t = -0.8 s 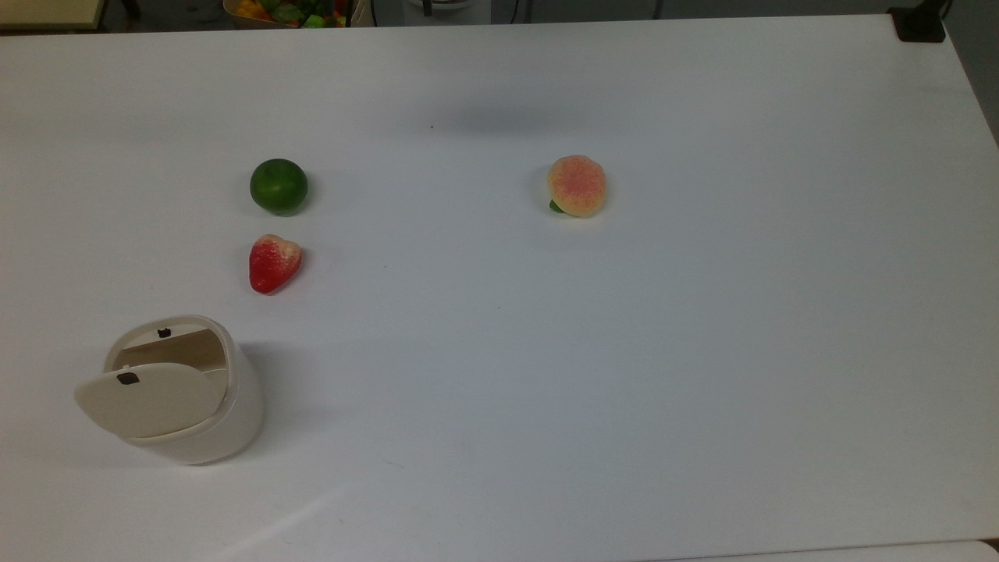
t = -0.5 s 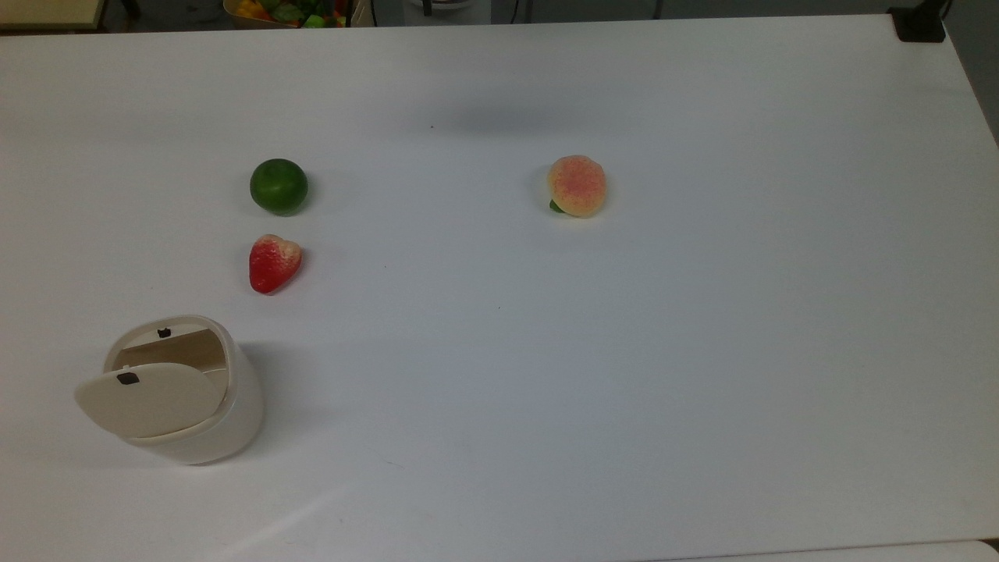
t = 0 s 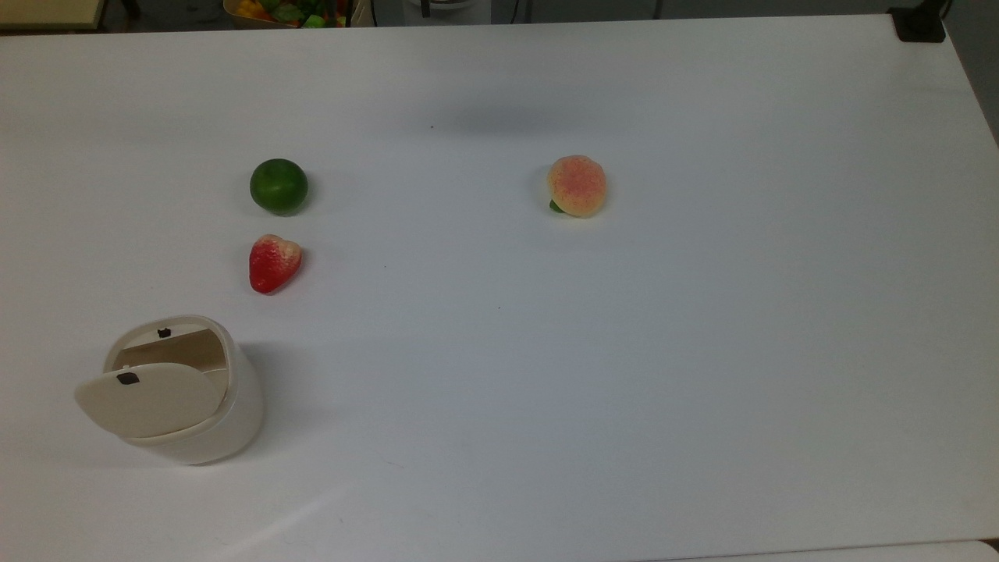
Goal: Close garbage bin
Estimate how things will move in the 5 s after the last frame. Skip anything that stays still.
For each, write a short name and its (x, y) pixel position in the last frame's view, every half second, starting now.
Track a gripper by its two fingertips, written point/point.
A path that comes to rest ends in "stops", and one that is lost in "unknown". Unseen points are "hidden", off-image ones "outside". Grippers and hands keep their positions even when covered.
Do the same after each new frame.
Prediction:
gripper: (334, 13)/(421, 13) (370, 29)/(399, 28) (355, 57)/(356, 57) (270, 135)/(271, 135) (182, 220)/(183, 220) (113, 295)/(114, 295) (98, 346)/(99, 346) (107, 370)/(108, 370) (116, 378)/(116, 378) (126, 383)/(127, 383) (130, 375)/(130, 376)

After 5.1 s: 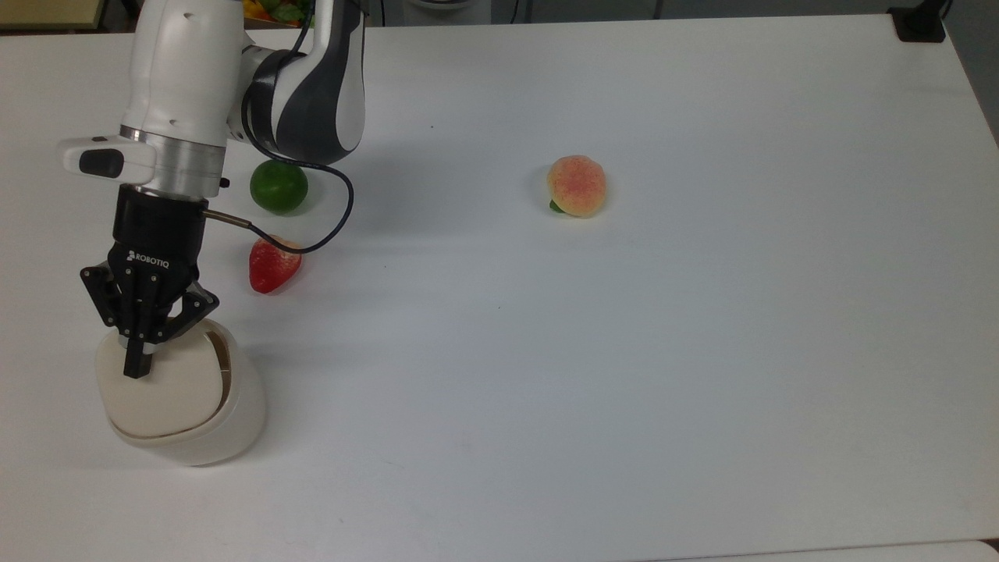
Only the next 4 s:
gripper: (134, 374)/(135, 374) (149, 364)/(150, 364) (154, 361)/(154, 361) (155, 360)/(155, 361) (153, 354)/(153, 354) (161, 235)/(182, 239) (226, 75)/(314, 79) outside outside

